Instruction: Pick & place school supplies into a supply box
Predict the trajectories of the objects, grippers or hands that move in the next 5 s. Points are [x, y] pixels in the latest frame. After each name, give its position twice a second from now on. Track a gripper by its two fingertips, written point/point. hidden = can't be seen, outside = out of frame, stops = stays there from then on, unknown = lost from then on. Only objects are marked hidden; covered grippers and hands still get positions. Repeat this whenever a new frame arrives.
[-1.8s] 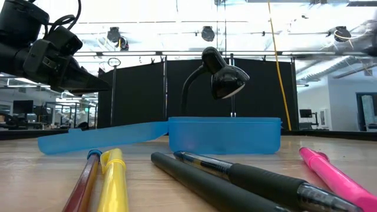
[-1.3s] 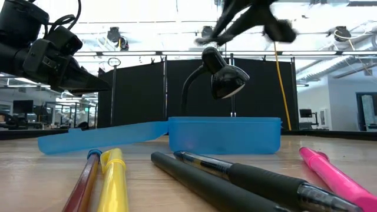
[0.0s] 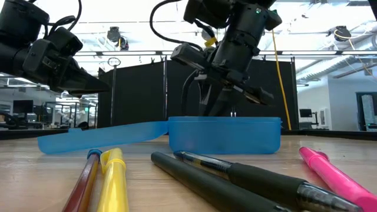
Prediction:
black and white pen: [207, 124] [213, 137] [213, 145] hidden hidden hidden hidden hidden hidden hidden hidden
robot's left gripper: [111, 88]/[108, 86] [110, 88]/[108, 86] [110, 88]/[107, 86] [109, 88]/[107, 85] [111, 82]/[109, 78] [107, 81]/[105, 76] [89, 55]/[89, 55] [120, 54]/[121, 54] [101, 59]/[103, 59] [107, 105]/[128, 97] [58, 147]/[99, 138]
robot's right gripper: [201, 124]/[203, 126] [211, 144]/[214, 146] [201, 137]/[212, 143] [188, 63]/[197, 74] [230, 39]/[230, 40] [258, 88]/[258, 88] [271, 84]/[270, 84] [278, 88]/[278, 88] [292, 80]/[292, 80] [293, 80]/[293, 80] [290, 78]/[290, 78]

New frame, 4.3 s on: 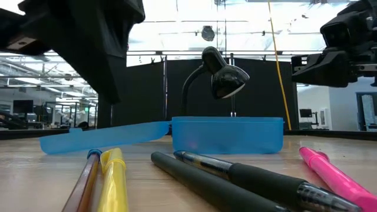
dark red pencil with blue end: [84, 184] [85, 183] [87, 183] [88, 183] [87, 183] [84, 184] [50, 169] [77, 75] [116, 82] [156, 89] [189, 100]
yellow highlighter: [114, 181] [113, 182] [113, 182] [112, 183] [113, 183] [114, 183] [114, 183] [133, 183] stops
robot's left gripper: [116, 96]/[121, 93] [43, 144]/[91, 135] [68, 151]/[101, 144] [96, 165]/[127, 158] [82, 175]/[117, 167] [82, 177]/[115, 170] [102, 170]/[105, 169] [149, 84]/[152, 82] [180, 33]/[182, 32] [191, 72]/[193, 71] [194, 103]/[196, 103]

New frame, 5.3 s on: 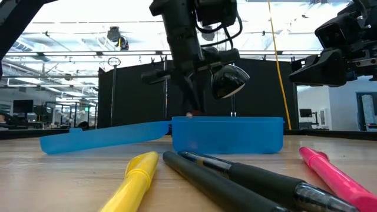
dark red pencil with blue end: [194, 114] [196, 130] [199, 143] [200, 142] [201, 141] [201, 138] [201, 136] [204, 144] [199, 147] stops
pink highlighter: [339, 181] [339, 181] [339, 181] [339, 181] [339, 181] [339, 181] [339, 181] [337, 180] [330, 178] stops
robot's left gripper: [200, 111]/[202, 111] [192, 124]/[193, 124] [191, 133]/[193, 132] [183, 134]/[191, 132] [188, 132]/[189, 132] [187, 111]/[187, 111] [184, 108]/[185, 108] [188, 133]/[188, 133] [184, 134]/[194, 133] [202, 17]/[209, 12] outside
robot's right gripper: [290, 80]/[290, 80] [290, 80]/[290, 80] [291, 80]/[291, 80] [291, 80]/[291, 80] [291, 80]/[291, 80] [290, 76]/[290, 76] [290, 76]/[290, 76] [289, 67]/[289, 67] [294, 64]/[294, 64] stops

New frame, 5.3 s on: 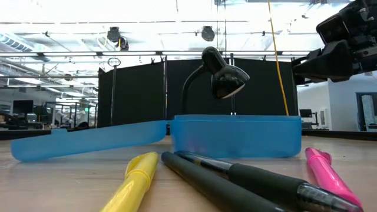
pink highlighter: [330, 178] [330, 178] [330, 178] [330, 178] [330, 178] [330, 178] [324, 178] [339, 180] [320, 142] [268, 74] [240, 73]
robot's left gripper: outside [127, 0]/outside [114, 41]/[113, 39] [115, 40]/[114, 39] [115, 48]/[114, 46] [115, 51]/[114, 49] [114, 52]/[113, 50] [114, 53]/[113, 51] [114, 53]/[113, 51] [114, 55]/[113, 53] [113, 63]/[112, 61]
robot's right gripper: [296, 71]/[295, 71] [294, 65]/[294, 65] [276, 64]/[276, 64] [274, 77]/[273, 77] [303, 89]/[266, 87] [337, 50]/[277, 59] [346, 174]/[289, 162] outside outside [260, 45]/[257, 44] [248, 84]/[246, 83]

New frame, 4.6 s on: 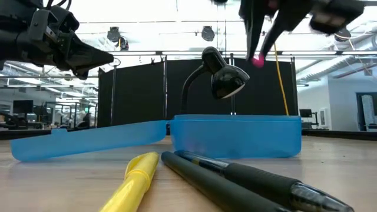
pink highlighter: [258, 61] [235, 76] [227, 104] [230, 124] [235, 135] [237, 143] [226, 143] stops
robot's left gripper: [114, 57]/[113, 56] [113, 63]/[112, 61] [113, 63]/[112, 62] [113, 60]/[113, 59] [114, 60]/[113, 59] [114, 60]/[113, 59] [114, 59]/[113, 58] [114, 54]/[113, 52] [114, 53]/[113, 51] [109, 33]/[108, 29] outside
robot's right gripper: [257, 57]/[254, 56] [242, 83]/[240, 82] [229, 108]/[227, 107] [229, 128]/[227, 127] [240, 146]/[237, 146] [237, 148]/[230, 145] [215, 68]/[209, 63] outside [255, 22]/[255, 22] [261, 39]/[261, 39] [263, 46]/[263, 46]

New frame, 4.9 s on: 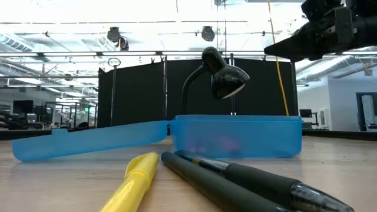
yellow highlighter: [133, 183] [133, 183] [133, 183] [133, 183] [133, 183] [133, 183] [80, 183] [75, 178] [71, 173] [85, 71] [186, 42]
robot's left gripper: outside outside [138, 45]/[154, 38] [130, 60]/[163, 45] [77, 137]/[171, 115] [55, 209]/[156, 194] outside [30, 198]/[80, 209] [76, 198]/[82, 200] [110, 81]/[116, 78] [193, 32]/[197, 29]
robot's right gripper: [263, 48]/[263, 48] [270, 39]/[270, 39] [287, 30]/[287, 30] [286, 27]/[286, 27] stops

